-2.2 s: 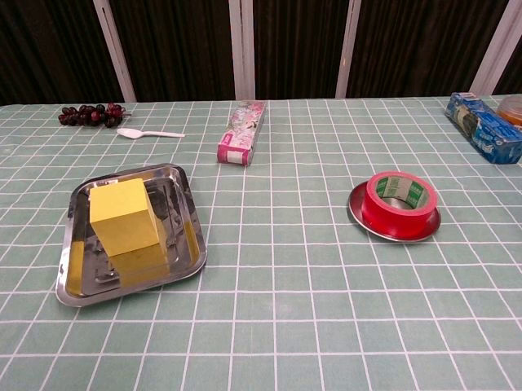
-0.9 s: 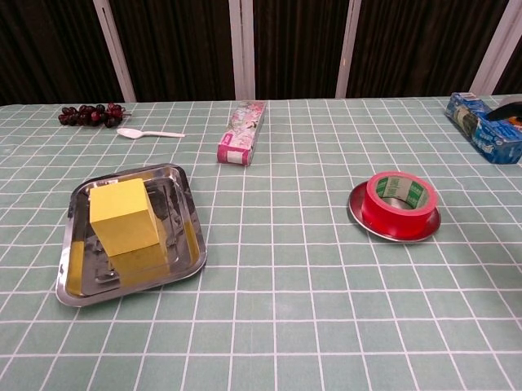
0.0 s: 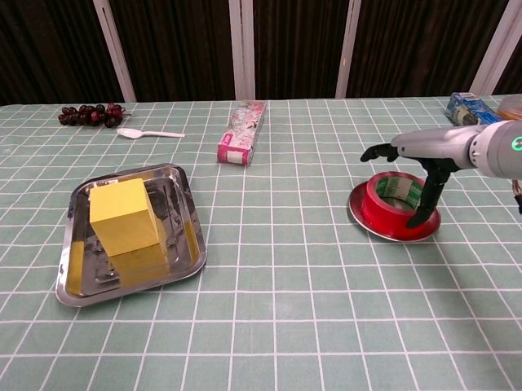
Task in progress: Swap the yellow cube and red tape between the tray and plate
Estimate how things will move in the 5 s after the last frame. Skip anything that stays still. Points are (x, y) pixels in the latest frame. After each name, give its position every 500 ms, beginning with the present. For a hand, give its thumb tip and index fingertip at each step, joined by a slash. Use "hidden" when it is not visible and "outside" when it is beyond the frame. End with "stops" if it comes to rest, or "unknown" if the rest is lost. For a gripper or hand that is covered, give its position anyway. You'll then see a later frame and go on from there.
red tape roll: (399, 204) (395, 205) (355, 164) (293, 163) (260, 182) (255, 187) stops
yellow cube: (124, 217) (124, 217) (124, 217) (124, 217) (124, 217) (124, 217) (124, 217) (124, 217) (124, 217) (125, 216) (129, 203)
left robot hand: outside outside outside outside outside outside outside (91, 222)/(150, 151) (106, 231)/(163, 166) (124, 236)/(171, 187) (132, 217)/(168, 184)
right robot hand: (409, 226)/(362, 160) (401, 225)/(366, 178) (360, 184)/(327, 135) (297, 181)/(269, 134) (271, 193)/(242, 139) (371, 161)/(340, 87) outside outside outside outside outside

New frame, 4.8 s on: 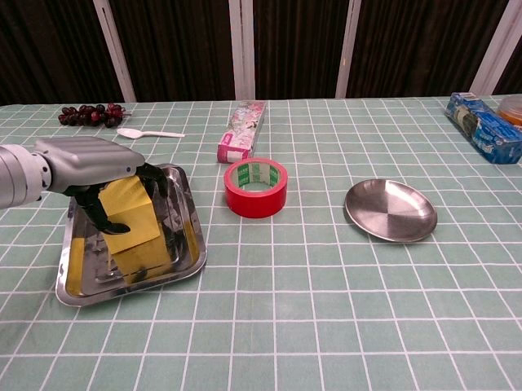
red tape roll: (255, 187) (255, 187) (255, 187) (255, 187) (255, 187) (255, 187) (255, 187) (256, 189) (261, 187) (242, 170) (137, 180)
yellow cube: (126, 215) (134, 185) (222, 211) (259, 231) (260, 238) stops
left robot hand: (128, 229)/(164, 195) (137, 200)/(173, 167) (226, 229)/(263, 196) (263, 265)/(315, 216) (242, 232)/(305, 168) (229, 185)/(281, 123) (236, 190)/(279, 137) (238, 204)/(286, 160) (243, 204)/(291, 166) (231, 198)/(274, 148) (122, 208)/(175, 158)

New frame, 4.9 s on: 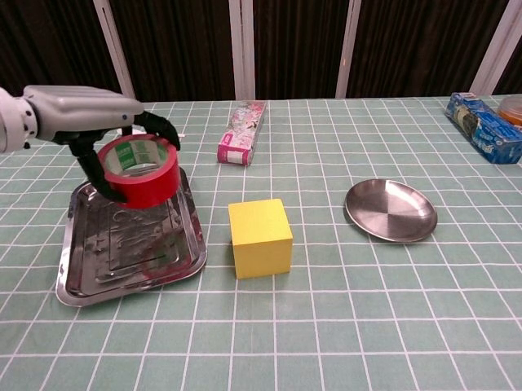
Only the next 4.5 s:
red tape roll: (139, 171) (127, 217) stops
yellow cube: (260, 238) (260, 238) (260, 238) (260, 238) (260, 238) (260, 238) (259, 232) (341, 156) (390, 178) (386, 187)
left robot hand: (126, 200)/(178, 149) (108, 241)/(164, 191) (54, 173)/(110, 88) outside outside outside outside outside outside outside
right robot hand: outside outside outside (406, 259)/(318, 154) (304, 272)/(235, 183) (267, 266)/(213, 192) (260, 252)/(231, 210) (340, 172)/(312, 133) (393, 194)/(361, 156) (401, 211)/(356, 159)

